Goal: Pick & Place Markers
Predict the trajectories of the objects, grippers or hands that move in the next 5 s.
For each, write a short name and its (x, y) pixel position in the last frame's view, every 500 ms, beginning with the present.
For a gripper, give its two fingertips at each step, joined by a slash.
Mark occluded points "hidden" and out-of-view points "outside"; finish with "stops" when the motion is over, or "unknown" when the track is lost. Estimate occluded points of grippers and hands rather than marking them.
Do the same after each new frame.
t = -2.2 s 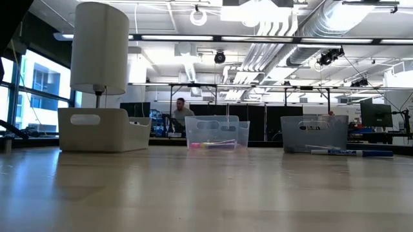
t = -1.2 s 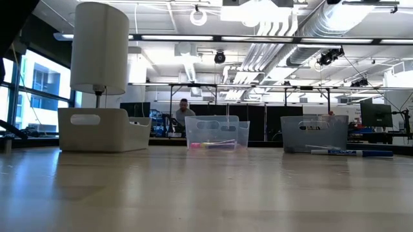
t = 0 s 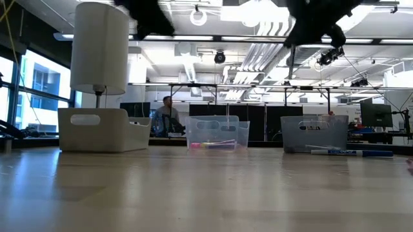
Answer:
black marker: (292, 55) (303, 107) (315, 142) (318, 148) stops
blue marker: (352, 153) (352, 153) (352, 153) (352, 153) (352, 153) (352, 153) (352, 153) (362, 151) (373, 150) (348, 133) (323, 116)
red marker: (412, 165) (383, 168) (347, 166) (315, 165) (289, 163) (269, 162) (252, 161) (242, 160) (235, 160) (242, 160) (248, 160)
robot's left gripper: (180, 33)/(181, 27) (151, 44)/(152, 38) (147, 45)/(148, 39) (149, 47)/(149, 42) (148, 48)/(148, 42) (148, 47)/(149, 41) (147, 45)/(148, 37) (146, 45)/(148, 37) (145, 50)/(147, 42) (148, 64)/(151, 56) (165, 43)/(166, 35)
robot's right gripper: (283, 46)/(285, 47) (297, 104)/(300, 104) (297, 93)/(305, 94) (340, 72)/(343, 73) (397, 120)/(400, 119) (382, 153)/(381, 149) (374, 161)/(374, 157) (387, 166)/(387, 164) outside/(411, 158) (307, 67)/(308, 69) (288, 82)/(290, 83)

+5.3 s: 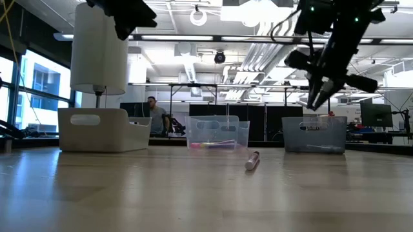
blue marker: (308, 106) (313, 149) stops
red marker: (252, 160) (252, 160) (252, 160) (252, 160) (252, 160) (252, 160) (252, 161) (251, 159) (268, 133) (289, 102) (302, 101)
robot's left gripper: (158, 25)/(157, 18) (143, 31)/(142, 25) (139, 35)/(138, 28) (139, 35)/(138, 28) (135, 36)/(134, 28) stops
robot's right gripper: (308, 109)/(310, 110) (306, 110)/(315, 113) (251, 55)/(255, 63) (232, 19)/(233, 23) (246, 90)/(236, 89) (260, 146)/(244, 142) (269, 166)/(257, 163) (279, 169)/(277, 168) (261, 87)/(261, 88) (296, 74)/(298, 74) (301, 103)/(303, 103)

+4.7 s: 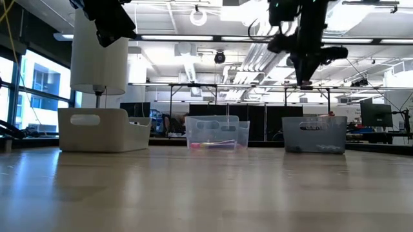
red marker: (298, 89) (304, 108) (312, 148) stops
robot's left gripper: (136, 35)/(135, 27) (133, 38)/(132, 30) (127, 44)/(126, 37) (131, 54)/(131, 50) (117, 50)/(117, 50) (91, 45)/(91, 45) (95, 50)/(95, 50) (97, 54)/(97, 54) stops
robot's right gripper: (300, 85)/(302, 86) (307, 108)/(309, 108) (306, 106)/(312, 105) (304, 104)/(310, 104) (303, 103)/(309, 102) (293, 102)/(298, 102) (293, 102)/(298, 102) (284, 99)/(285, 100) (265, 70)/(265, 70) (314, 67)/(314, 67) (337, 36)/(337, 36)

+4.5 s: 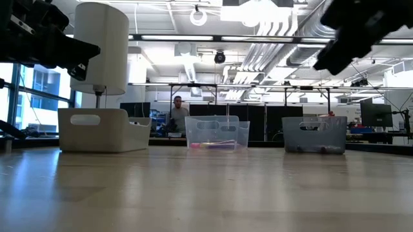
robot's right gripper: (314, 67)/(314, 67) (337, 36)/(337, 36) (334, 33)/(334, 33) (335, 40)/(335, 40) (343, 64)/(343, 64) (332, 76)/(332, 76) stops

